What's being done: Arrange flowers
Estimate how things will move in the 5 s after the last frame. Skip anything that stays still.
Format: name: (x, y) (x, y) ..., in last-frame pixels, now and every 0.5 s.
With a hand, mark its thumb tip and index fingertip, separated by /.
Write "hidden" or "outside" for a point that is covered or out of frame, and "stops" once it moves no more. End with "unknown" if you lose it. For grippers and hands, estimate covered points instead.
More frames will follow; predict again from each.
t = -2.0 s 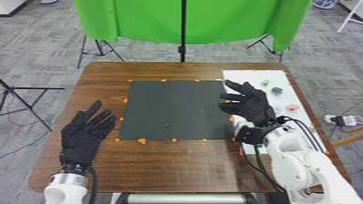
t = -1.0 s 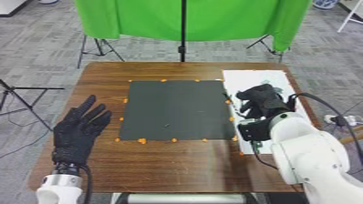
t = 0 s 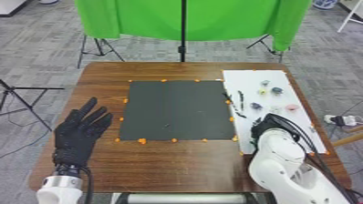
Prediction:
leafy green sprig: (256, 135) hidden hidden (246, 124) (215, 106) hidden hidden (144, 125) stops
left hand: (109, 122)/(111, 115) (109, 122)/(111, 115) (107, 121)/(108, 114) (106, 121)/(107, 114) (106, 114)/(107, 107) (112, 93)/(114, 87) (116, 83)/(118, 76) (115, 79)/(118, 72) (114, 82)/(117, 75) (106, 94)/(107, 86) (97, 108)/(98, 101)
right hand: (256, 136)/(253, 130) (251, 133)/(250, 126) (243, 131)/(240, 126) (246, 117)/(243, 110) (204, 100)/(201, 90) (158, 106)/(155, 97) (150, 116)/(147, 108) (145, 123)/(141, 115) (146, 122)/(142, 113) (154, 115)/(144, 107) (228, 102)/(215, 91)

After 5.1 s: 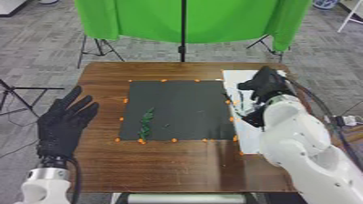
branched stem with buds: hidden (297, 137) (297, 137) (296, 133) (258, 121) (205, 112) (191, 116) (177, 119) (172, 122) stops
left hand: (96, 112)/(97, 104) (95, 116)/(95, 109) (95, 117)/(96, 110) (97, 117)/(97, 110) (96, 116)/(97, 109) (97, 114)/(98, 107) (100, 112)/(101, 105) (104, 110)/(105, 103) (106, 109)/(107, 102) (106, 110)/(107, 103) (103, 112)/(104, 105)
right hand: (252, 99)/(239, 86) (303, 128)/(294, 121) (302, 140)/(297, 134) (300, 136)/(295, 130) (264, 122)/(259, 116) (210, 114)/(204, 107) (194, 117)/(189, 111) (179, 121)/(173, 115) (172, 123)/(167, 117) (172, 122)/(166, 114) (194, 114)/(186, 106)

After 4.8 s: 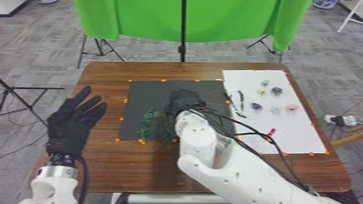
forked dark green stem: (235, 104) (235, 104) (235, 104) (235, 104) (235, 104) (235, 106) (220, 113) (205, 120) (199, 124) (202, 125) (202, 125)
right hand: (174, 119)/(167, 111) (223, 107)/(216, 99) (233, 107)/(227, 99) (234, 105)/(230, 98) (236, 105)/(232, 98) (234, 107)/(230, 102) (220, 114)/(216, 109) (206, 122)/(201, 116) (200, 125)/(194, 119) (214, 115)/(205, 108) (235, 102)/(224, 95)

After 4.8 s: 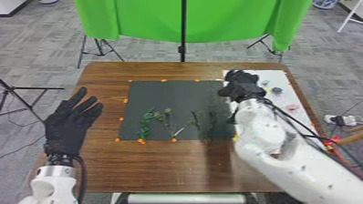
blue flower head: hidden hidden hidden (252, 106) (234, 96) (164, 110) (143, 115) (137, 116) (133, 117) stops
left hand: (100, 112)/(102, 105) (100, 111)/(102, 104) (101, 110)/(102, 102) (102, 109)/(103, 101) (98, 108)/(99, 101) (98, 91)/(100, 84) (98, 85)/(100, 77) (98, 81)/(100, 74) (95, 85)/(97, 77) (91, 104)/(92, 97) (91, 110)/(92, 103)
right hand: (232, 100)/(219, 93) (240, 104)/(230, 97) (249, 108)/(242, 101) (256, 111)/(251, 105) (239, 101)/(234, 95) (169, 109)/(163, 105) (147, 114)/(141, 110) (141, 116)/(134, 113) (147, 114)/(138, 110) (233, 104)/(221, 100) (278, 111)/(271, 107)

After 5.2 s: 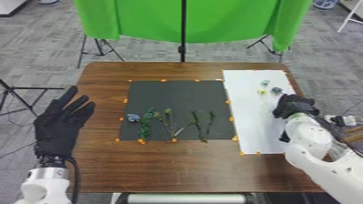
white flower head: (276, 110) (250, 101) (211, 92) (148, 91) hidden hidden (145, 111) stops
left hand: (92, 111)/(93, 104) (91, 109)/(92, 102) (92, 105)/(93, 98) (99, 87)/(100, 80) (104, 81)/(106, 74) (101, 86)/(103, 79) (98, 91)/(100, 84) (97, 107)/(98, 100) (99, 114)/(100, 107) (103, 116)/(104, 108) (106, 115)/(106, 108)
right hand: (280, 116)/(275, 113) (254, 108)/(250, 104) (216, 99)/(211, 94) (152, 99)/(147, 93) (149, 100)/(143, 94) (152, 101)/(145, 96) (155, 101)/(147, 98) (242, 95)/(230, 88) (284, 107)/(274, 102) (289, 116)/(283, 112) (257, 115)/(252, 111)

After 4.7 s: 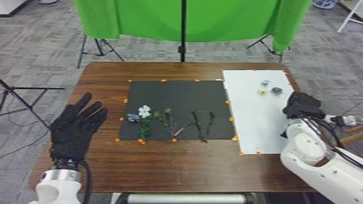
left hand: (105, 117)/(105, 109) (106, 114)/(107, 107) (107, 112)/(108, 104) (109, 110)/(110, 102) (110, 109)/(111, 101) (110, 110)/(111, 103) (109, 114)/(110, 107) (110, 115)/(111, 108) stops
right hand: (289, 115)/(284, 111) (236, 115)/(231, 111) (183, 115)/(177, 111) (163, 115)/(157, 111) (164, 116)/(158, 112) (164, 110)/(154, 106) (195, 91)/(182, 87) (246, 84)/(235, 79) (257, 97)/(250, 93) (258, 100)/(252, 96) (272, 86)/(268, 80)

